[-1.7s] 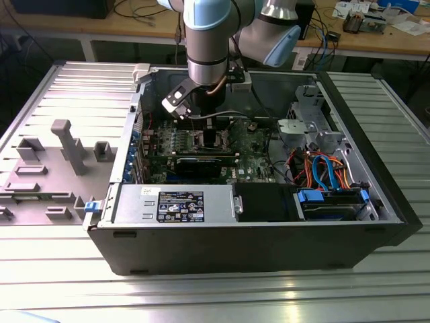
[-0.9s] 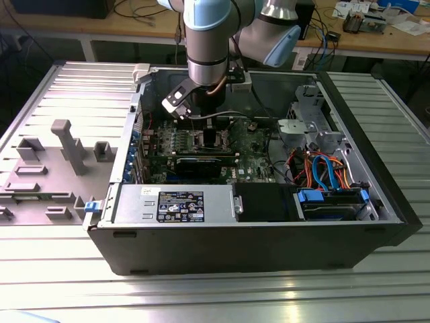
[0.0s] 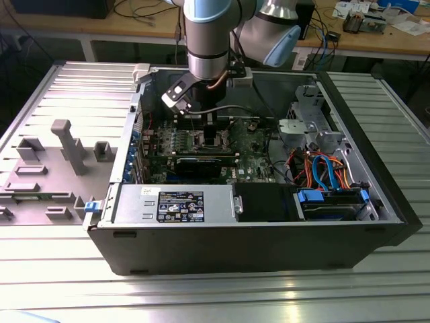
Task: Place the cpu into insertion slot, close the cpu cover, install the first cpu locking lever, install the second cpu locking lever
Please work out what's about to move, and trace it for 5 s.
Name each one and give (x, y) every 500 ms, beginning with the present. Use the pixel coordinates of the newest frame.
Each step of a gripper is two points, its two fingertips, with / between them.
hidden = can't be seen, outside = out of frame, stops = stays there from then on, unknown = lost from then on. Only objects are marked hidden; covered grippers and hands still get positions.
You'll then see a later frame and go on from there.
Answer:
gripper: (210, 145)/(208, 130) (210, 141)/(210, 136) (210, 137)/(210, 137) (210, 135)/(210, 135) (211, 132)/(211, 132) (211, 127)/(211, 127) (211, 121)/(211, 121) (212, 117)/(212, 117) (213, 119)/(213, 119) (222, 120)/(222, 120) (230, 120)/(230, 120)

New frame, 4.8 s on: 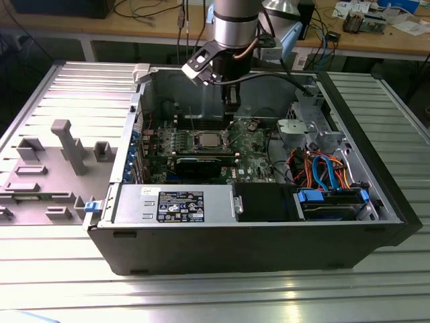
gripper: (228, 120)/(228, 120) (232, 121)/(232, 120) (244, 121)/(244, 121) (250, 123)/(250, 122) (252, 125)/(251, 124) (251, 126)/(251, 126) (250, 126)/(249, 126) (244, 126)/(244, 126) (240, 126)/(240, 126) (237, 126)/(237, 126) (233, 127)/(233, 127)

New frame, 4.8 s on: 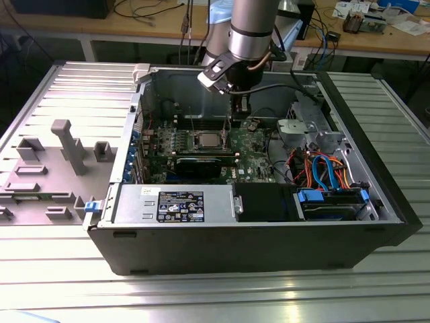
metal CPU socket cover: (224, 131) (220, 133) (217, 135) (214, 137) (210, 139) stops
gripper: (235, 127)/(235, 126) (231, 127)/(231, 127) (227, 127)/(227, 127) (223, 128)/(223, 128) (222, 130)/(222, 129) (220, 132)/(220, 132) (215, 133)/(215, 133) stops

